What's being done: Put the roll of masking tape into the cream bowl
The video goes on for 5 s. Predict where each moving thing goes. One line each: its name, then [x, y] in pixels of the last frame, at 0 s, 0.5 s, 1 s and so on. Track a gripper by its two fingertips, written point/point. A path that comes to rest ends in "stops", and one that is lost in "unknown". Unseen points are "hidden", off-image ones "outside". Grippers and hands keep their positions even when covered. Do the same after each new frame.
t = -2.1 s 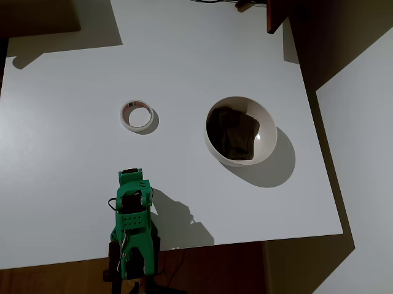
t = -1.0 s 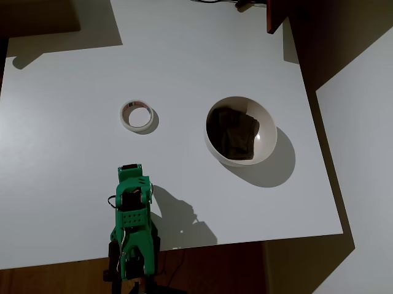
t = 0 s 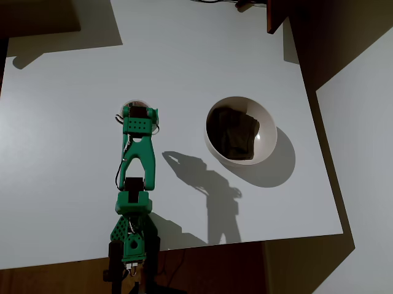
roll of masking tape: [137, 116] [137, 116] [137, 116] [136, 116] [135, 116] [133, 109] [130, 98] [175, 111] [231, 121] [245, 128] [247, 129]
gripper: [139, 130]/[139, 130] [141, 126]/[142, 115] [141, 129]/[143, 118] [135, 132]/[136, 123] [134, 131]/[134, 129] [133, 129]/[134, 127] [132, 120]/[133, 117] [168, 137]/[168, 134] [222, 137]/[223, 135] [237, 145]/[239, 143] [242, 141]/[243, 139]

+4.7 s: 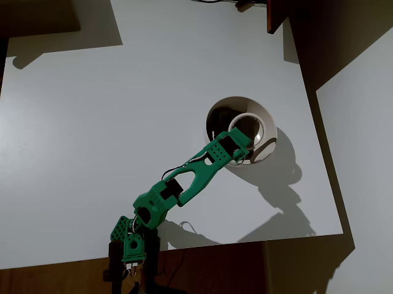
roll of masking tape: [247, 130] [247, 128] [245, 134] [240, 136] stops
gripper: [239, 144]/[240, 142] [240, 141]/[241, 139] [238, 140]/[241, 137] [239, 139]/[245, 133] [239, 139]/[239, 139] [228, 122]/[228, 122] [179, 114]/[179, 114] [136, 130]/[136, 130] [135, 147]/[135, 147] [136, 161]/[136, 161] [134, 170]/[134, 170]

